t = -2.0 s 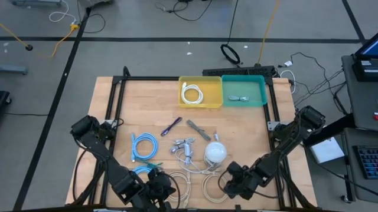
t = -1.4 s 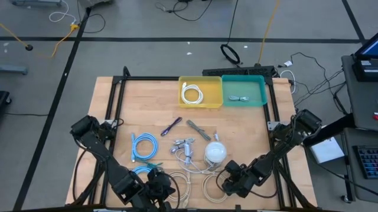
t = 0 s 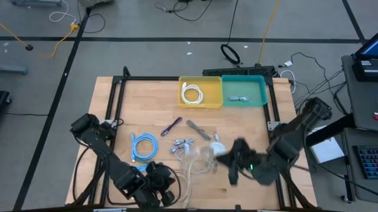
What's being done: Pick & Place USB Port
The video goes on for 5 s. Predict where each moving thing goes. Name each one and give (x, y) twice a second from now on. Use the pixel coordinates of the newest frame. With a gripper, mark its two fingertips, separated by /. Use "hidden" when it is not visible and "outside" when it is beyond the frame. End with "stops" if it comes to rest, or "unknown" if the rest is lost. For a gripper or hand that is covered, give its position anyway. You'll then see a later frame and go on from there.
beige coiled cable: (200, 159) (202, 105) (195, 87) (191, 94) (192, 91) (193, 92) stops
robot's left gripper: (175, 181)/(175, 181) (157, 143)/(157, 143) (150, 116)/(150, 116) (146, 114)/(146, 114) (146, 114)/(146, 114) (146, 114)/(146, 114) (145, 117)/(145, 117) (138, 139)/(139, 142) (162, 157)/(162, 161) (176, 169)/(177, 173) (178, 162)/(180, 167)
robot's right gripper: (214, 156)/(214, 156) (214, 97)/(214, 97) (203, 87)/(203, 87) (199, 92)/(199, 92) (203, 89)/(203, 88) (199, 90)/(202, 89) (194, 82)/(198, 80) (210, 92)/(212, 89) (221, 127)/(222, 123) (242, 158)/(241, 153) (246, 170)/(245, 164)

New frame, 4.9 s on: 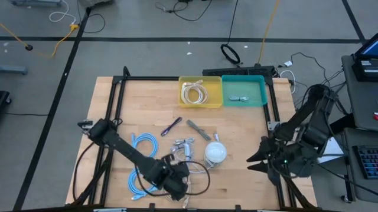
purple bundled cable: (171, 126) (171, 126) (171, 126) (171, 126) (172, 126) (181, 126) (216, 87) (230, 83) (222, 82) (213, 77) (212, 87)
robot's left gripper: (180, 172)/(181, 176) (174, 131)/(176, 135) (169, 119)/(172, 122) (168, 122)/(174, 128) (167, 124)/(174, 130) (181, 128)/(181, 128) (218, 88)/(219, 88) (224, 85)/(224, 86) (214, 90)/(214, 90) (205, 86)/(205, 86) (206, 95)/(206, 96)
robot's right gripper: (247, 168)/(247, 162) (241, 177)/(240, 172) (239, 173)/(238, 167) (234, 166)/(234, 161) (233, 164)/(232, 159) (231, 162)/(231, 157) (231, 162)/(231, 157) (229, 137)/(231, 135) (213, 94)/(215, 92) (206, 85)/(208, 83) (206, 82)/(207, 80)

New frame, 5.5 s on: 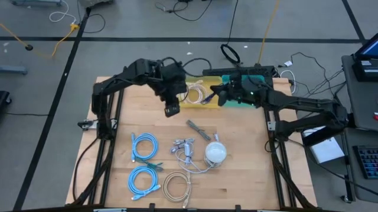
purple bundled cable: (211, 96) hidden hidden (239, 98) stops
robot's left gripper: (177, 106)/(177, 109) (168, 114)/(168, 116) (168, 123)/(168, 125) (168, 123)/(168, 125) (168, 124)/(168, 126) (168, 122)/(168, 125) (168, 123)/(169, 125) (168, 124)/(168, 126) (169, 128)/(169, 130) (167, 119)/(167, 121) (148, 96)/(148, 98)
robot's right gripper: (211, 86)/(211, 86) (240, 83)/(240, 83) (247, 91)/(247, 91) (245, 94)/(245, 94) (242, 93)/(242, 89) (238, 86)/(240, 80) (216, 88)/(220, 85) (207, 126)/(212, 120) (198, 129)/(203, 123) (196, 131)/(201, 126) (195, 130)/(200, 125)

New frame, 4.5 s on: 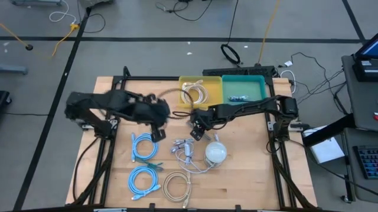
gray bundled cable: (198, 130) (198, 130) (199, 131) (200, 131) hidden hidden hidden hidden (243, 91) stops
robot's left gripper: (167, 119)/(167, 121) (148, 96)/(148, 98) (149, 100)/(150, 103) (149, 99)/(149, 102) (148, 99)/(149, 102) (148, 100)/(149, 102) (148, 99)/(148, 102) (148, 98)/(149, 101) (143, 106)/(144, 108) (168, 137)/(168, 139) (183, 141)/(185, 148)
robot's right gripper: (196, 131)/(201, 126) (195, 130)/(200, 125) (198, 133)/(201, 129) (199, 128)/(199, 127) (239, 88)/(240, 87) (243, 89)/(243, 89) (246, 89)/(246, 85) (242, 76)/(245, 70) (228, 71)/(235, 67) (219, 125)/(221, 119) (233, 151)/(233, 143)

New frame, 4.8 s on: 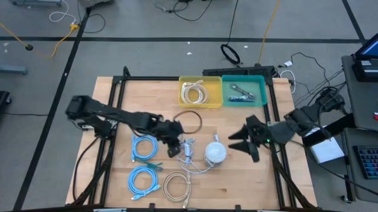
white bundled cable: (184, 141) (184, 141) (184, 141) (184, 141) (184, 137) (188, 117) (193, 106) (203, 114) (210, 122) (211, 123) (212, 125)
robot's left gripper: (179, 141)/(180, 146) (177, 135)/(180, 141) (175, 137)/(177, 143) (176, 139)/(178, 145) (177, 141)/(178, 142) (180, 132)/(180, 132) (193, 106)/(193, 106) (201, 128)/(201, 128) (206, 136)/(206, 136) stops
robot's right gripper: (228, 145)/(228, 139) (237, 155)/(237, 147) (237, 157)/(236, 149) (237, 157)/(236, 149) (237, 155)/(236, 147) (236, 155)/(236, 147) (222, 136)/(222, 131) (216, 120)/(213, 117) stops

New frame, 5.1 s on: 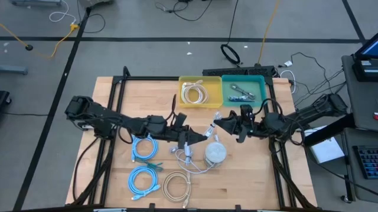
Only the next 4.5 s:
white bundled cable: (213, 125) (233, 92) (236, 91) hidden hidden hidden (239, 83) stops
robot's left gripper: (207, 139)/(207, 140) (198, 157)/(198, 159) (186, 142)/(185, 146) (179, 140)/(179, 144) (178, 141)/(179, 144) (173, 143)/(174, 146) (164, 135)/(165, 140) (170, 145)/(171, 150) (176, 143)/(177, 150) (174, 145)/(175, 150)
robot's right gripper: (214, 119)/(213, 119) (233, 89)/(233, 89) (236, 92)/(236, 92) (239, 89)/(239, 88) (244, 85)/(246, 81) (239, 91)/(241, 85) (204, 118)/(208, 111) (209, 115)/(215, 105) (210, 116)/(216, 106) (207, 114)/(213, 105)

